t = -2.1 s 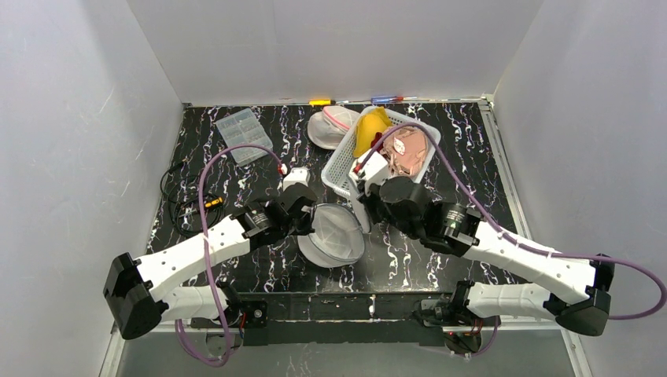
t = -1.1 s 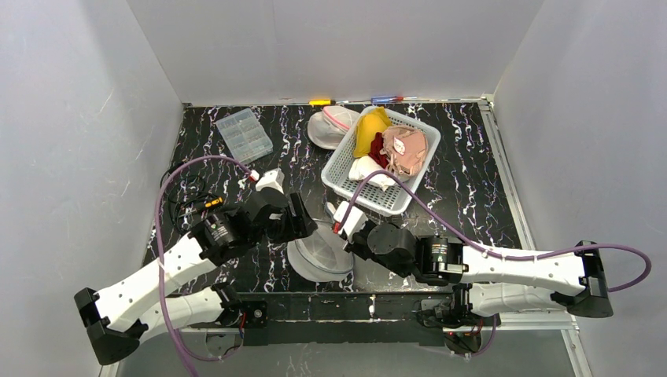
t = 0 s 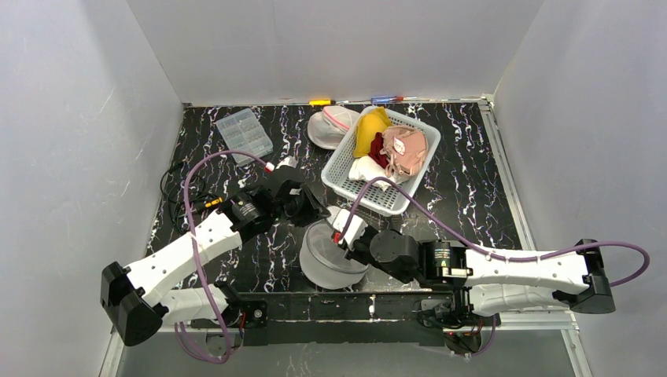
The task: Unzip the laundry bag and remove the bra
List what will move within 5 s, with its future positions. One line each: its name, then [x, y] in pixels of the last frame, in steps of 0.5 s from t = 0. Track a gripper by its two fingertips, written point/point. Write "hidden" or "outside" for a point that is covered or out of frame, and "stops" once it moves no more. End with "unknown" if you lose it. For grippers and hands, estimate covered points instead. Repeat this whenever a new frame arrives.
white mesh laundry bag with grey trim: [333, 253] [324, 251] [321, 254] [314, 255] [306, 254] [306, 241] [320, 229] [333, 221] stops
robot's left gripper: [328, 213]/[329, 212] [317, 226]/[318, 226] [309, 234]/[310, 234] [302, 238]/[303, 238] [296, 237]/[297, 237] [307, 222]/[308, 221] [328, 201]/[328, 201] [315, 217]/[316, 217] [318, 205]/[319, 205] stops
robot's right gripper: [340, 235]/[342, 230] [339, 239]/[364, 221] [350, 246]/[369, 241] [340, 253]/[358, 251] [336, 251]/[351, 252] [339, 238]/[349, 241] [365, 224]/[378, 224] [354, 236]/[370, 235] [359, 234]/[374, 238] [356, 224]/[366, 233] [352, 219]/[358, 231]

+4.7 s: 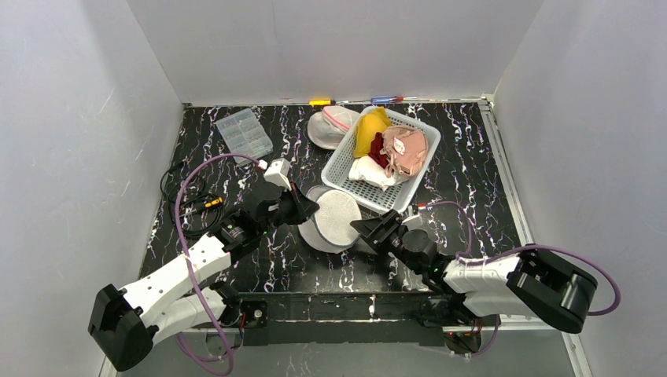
white mesh laundry bag with grey trim: [330, 220] [329, 219] [326, 218] [324, 215] [331, 224] [333, 245] [333, 247] [333, 248] [334, 247] [338, 241] [339, 240]
robot's left gripper: [317, 205]/[318, 205] [317, 204]/[319, 204] [316, 203]/[318, 203] [314, 205]/[316, 205] [293, 216]/[308, 215] [301, 208]/[315, 209] [301, 211]/[315, 213] [304, 228]/[311, 230] [302, 240]/[303, 240] [309, 244]/[310, 244] [309, 244]/[310, 244]
robot's right gripper: [352, 221]/[360, 231] [351, 219]/[357, 231] [349, 225]/[353, 233] [348, 228]/[348, 228] [355, 231]/[355, 231] [362, 248]/[362, 248] [363, 250]/[363, 250] [362, 251]/[362, 251] [357, 237]/[357, 237] [359, 229]/[359, 229] [361, 238]/[361, 238]

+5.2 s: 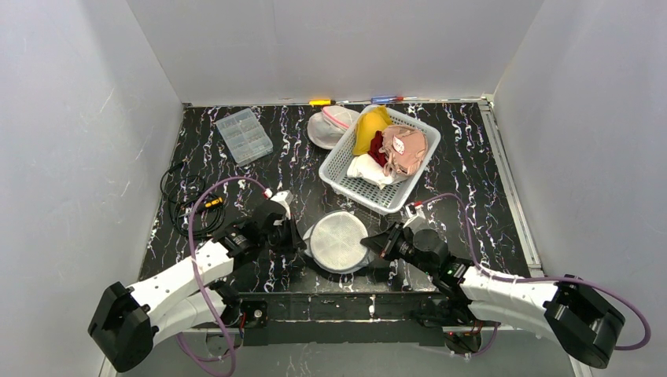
robot's left gripper: [304, 245]/[306, 245] [292, 234]/[304, 232] [319, 240]/[324, 240] [312, 240]/[314, 240] [310, 238]/[312, 238] [310, 241]/[313, 241] [313, 241]/[316, 241] [311, 239]/[315, 238] [316, 240]/[322, 239] [318, 252]/[324, 252] [318, 251]/[324, 251]
robot's right gripper: [363, 239]/[363, 239] [366, 244]/[366, 244] [363, 243]/[363, 243] [359, 241]/[370, 243] [351, 231]/[356, 231] [346, 243]/[349, 243] [350, 245]/[353, 245] [354, 246]/[360, 245] [350, 247]/[358, 246] [347, 252]/[356, 250] [347, 253]/[356, 250]

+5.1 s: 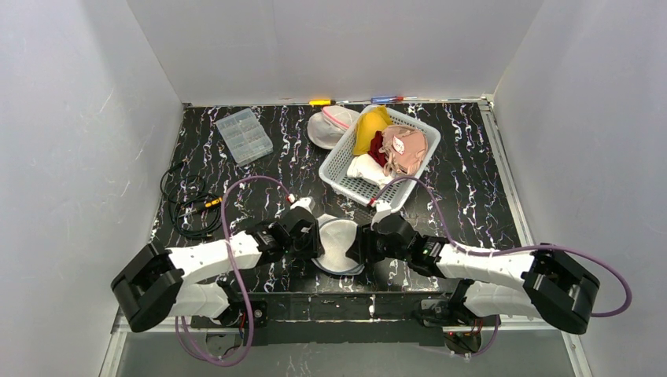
white mesh laundry bag with grey trim: [339, 246] [339, 244] [340, 244] [340, 244] [340, 244] [340, 244] [340, 244] [340, 244] [340, 245] [336, 244] [326, 239]
robot's left gripper: [317, 251]/[323, 251] [307, 241]/[323, 241] [306, 239]/[321, 239] [316, 232]/[327, 234] [320, 242]/[328, 243] [315, 241]/[326, 241] [296, 242]/[315, 241] [303, 245]/[320, 244] [308, 246]/[318, 245] [313, 248]/[315, 247] [301, 235]/[303, 234]
robot's right gripper: [346, 252]/[358, 249] [335, 243]/[355, 231] [348, 236]/[368, 228] [358, 232]/[377, 226] [352, 245]/[366, 242] [353, 245]/[372, 239] [360, 247]/[380, 241] [360, 252]/[379, 247] [360, 252]/[378, 247] [359, 253]/[378, 247] [361, 248]/[381, 242]

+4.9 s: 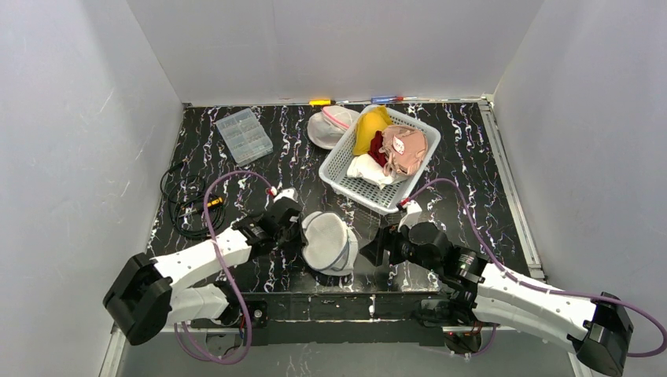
white mesh laundry bag with grey trim: [329, 244] [306, 218] [273, 199] [263, 194] [257, 192] stops
robot's left gripper: [305, 242]/[306, 241] [281, 222]/[282, 221] [239, 202]/[240, 202] [231, 203]/[234, 200] [233, 198]/[243, 190] [260, 177]/[265, 174] [260, 196]/[265, 193] [261, 200]/[266, 196] [259, 188]/[270, 180] [289, 189]/[306, 182] [297, 197]/[313, 190]
robot's right gripper: [361, 249]/[380, 244] [362, 247]/[382, 240] [361, 245]/[381, 238] [361, 246]/[381, 237] [360, 246]/[380, 237] [358, 246]/[377, 236] [357, 250]/[376, 239] [358, 250]/[377, 239] [364, 223]/[389, 213] [391, 170]/[419, 177] [397, 170]/[418, 180]

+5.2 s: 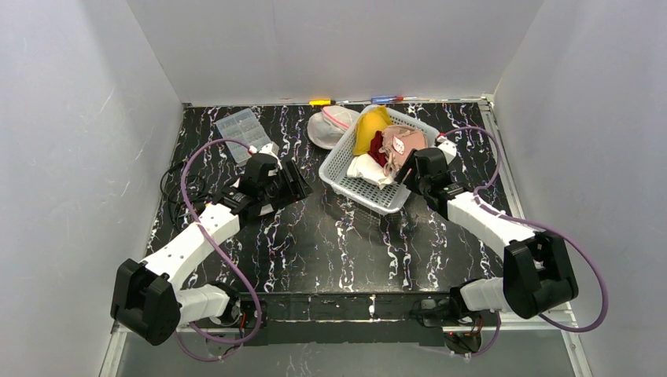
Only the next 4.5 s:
white mesh laundry bag with pink trim: [336, 127] [336, 127] [336, 127] [336, 127] [339, 125] [343, 123] [338, 132] [327, 158] [337, 197] [345, 237]
white plastic basket: [379, 159] [381, 160] [417, 159] stops
white bra: [369, 171] [372, 173] [403, 171] stops
robot's left gripper: [296, 197]/[313, 190] [294, 201]/[311, 195] [296, 201]/[312, 194] [312, 148]/[331, 137] [317, 130]/[330, 115] [324, 129]/[328, 124] [323, 132]/[324, 131] [324, 140]/[325, 139] [325, 196]/[326, 195] [336, 224]/[337, 224]
robot's right gripper: [399, 173]/[417, 182] [414, 182]/[417, 184] [443, 185]/[446, 187] [431, 162]/[455, 177] [392, 202]/[413, 205] [389, 210]/[409, 211] [390, 213]/[410, 214] [393, 210]/[415, 210] [392, 210]/[414, 209] [380, 219]/[398, 217]

